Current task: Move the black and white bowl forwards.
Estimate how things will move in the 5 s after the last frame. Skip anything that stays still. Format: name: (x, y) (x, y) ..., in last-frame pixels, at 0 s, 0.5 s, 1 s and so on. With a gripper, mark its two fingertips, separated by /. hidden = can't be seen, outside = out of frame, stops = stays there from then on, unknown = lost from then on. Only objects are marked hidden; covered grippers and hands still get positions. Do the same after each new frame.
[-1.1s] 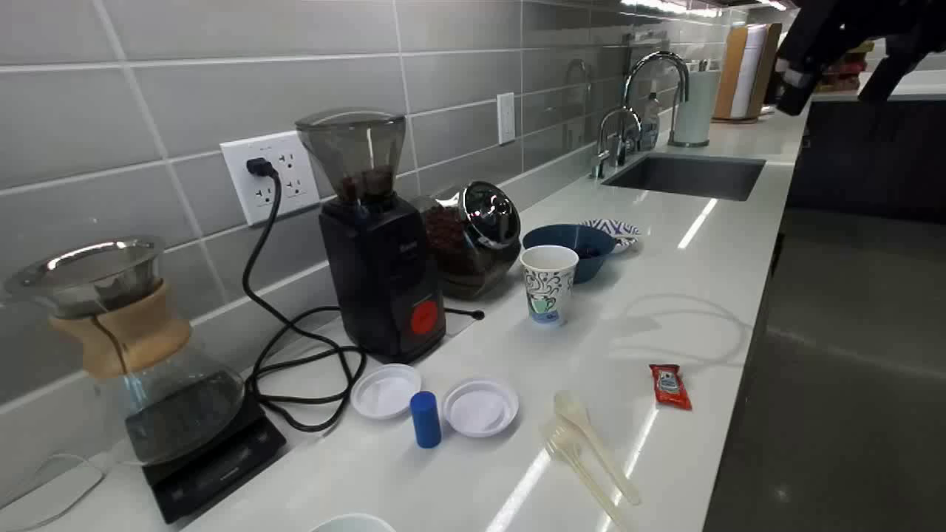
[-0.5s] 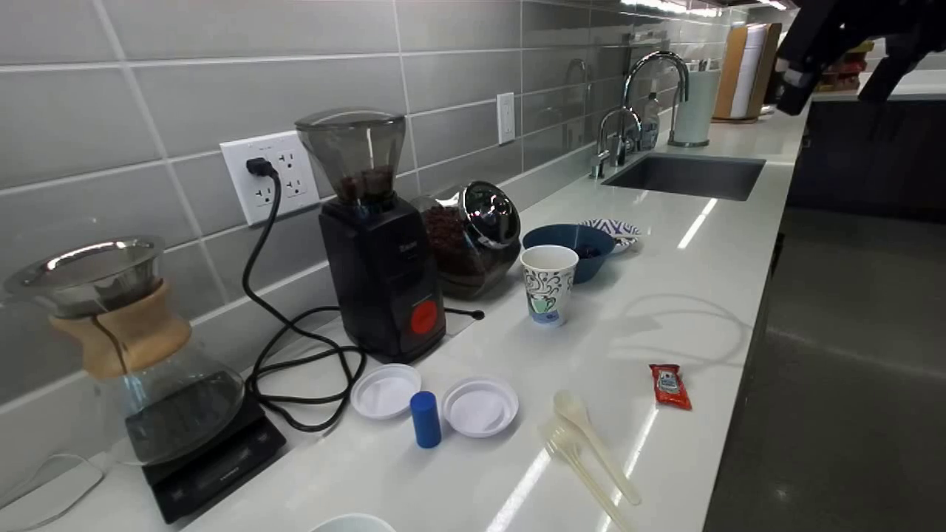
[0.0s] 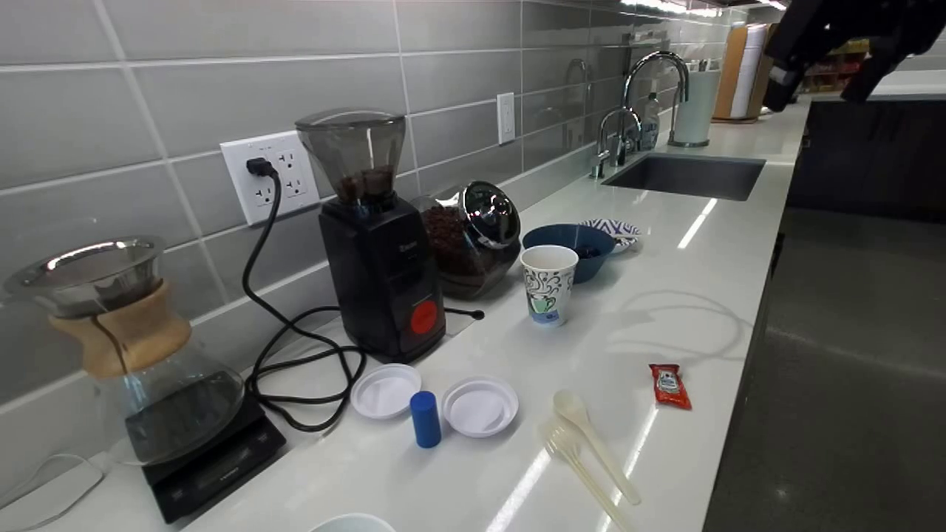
black and white patterned bowl: (608, 236) (608, 236) (608, 236) (608, 236) (608, 236) (608, 236) (607, 236) (605, 235) (609, 233) (630, 237) (661, 249)
gripper: (847, 101)/(774, 108) (727, 146)/(672, 144) (697, 165)/(650, 162) (682, 174)/(639, 171) (669, 197)/(628, 193) (663, 219)/(623, 211) (654, 232)/(621, 223) (637, 232)/(625, 229) (637, 233)/(635, 232) (665, 225)/(664, 224) (696, 237)/(695, 237)

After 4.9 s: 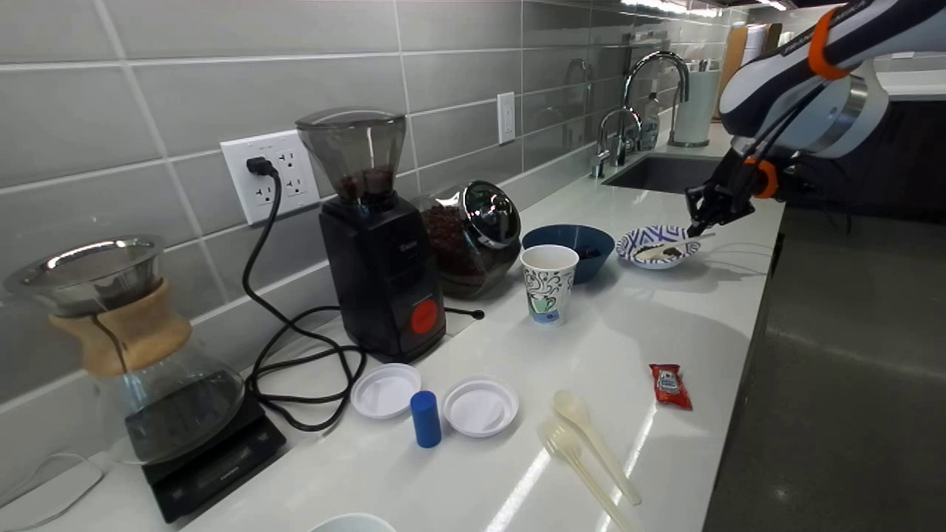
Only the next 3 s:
black and white patterned bowl: (658, 247) (684, 266) (709, 285) (707, 293) stops
gripper: (693, 235)/(692, 235) (715, 252)/(714, 252) (738, 267)/(737, 267) (733, 274)/(731, 273) (749, 238)/(731, 235) (779, 151)/(733, 151) (853, 119)/(776, 123)

